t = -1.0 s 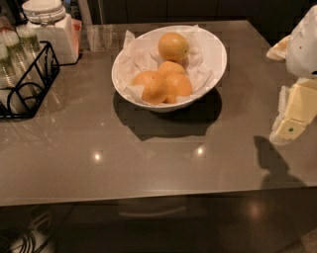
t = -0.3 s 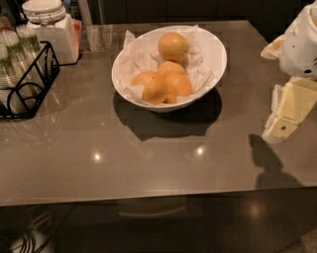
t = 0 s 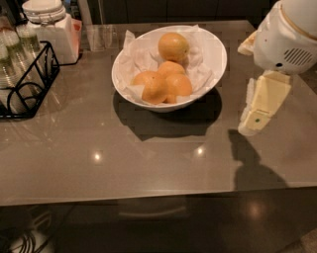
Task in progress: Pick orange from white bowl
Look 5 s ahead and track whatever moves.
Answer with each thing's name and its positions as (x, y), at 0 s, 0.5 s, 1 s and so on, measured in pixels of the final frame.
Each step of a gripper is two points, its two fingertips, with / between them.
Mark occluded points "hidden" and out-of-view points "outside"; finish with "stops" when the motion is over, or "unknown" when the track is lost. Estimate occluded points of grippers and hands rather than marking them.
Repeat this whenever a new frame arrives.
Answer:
robot gripper: (244, 131)/(239, 50) (224, 127)/(218, 47) (211, 119)/(209, 43) (201, 108)/(204, 40) (190, 94)/(195, 40) (187, 91)/(192, 49) (171, 93)/(177, 51) (162, 93)/(167, 53) (152, 92)/(156, 56) (149, 96)/(153, 60) (147, 100)/(151, 65)

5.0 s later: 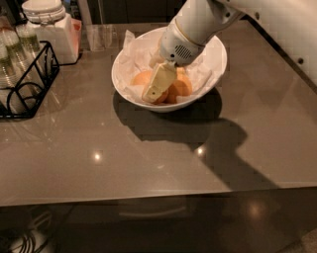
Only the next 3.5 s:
orange: (155, 91) (155, 91) (156, 91) (157, 90) (161, 90) (173, 82) (185, 74) (193, 69)
robot gripper: (147, 100)/(151, 65) (146, 103)/(150, 68) (147, 104)/(151, 72) (149, 103)/(153, 76) (154, 103)/(157, 77) (167, 97)/(172, 66) (180, 92)/(186, 55) (188, 88)/(196, 48)

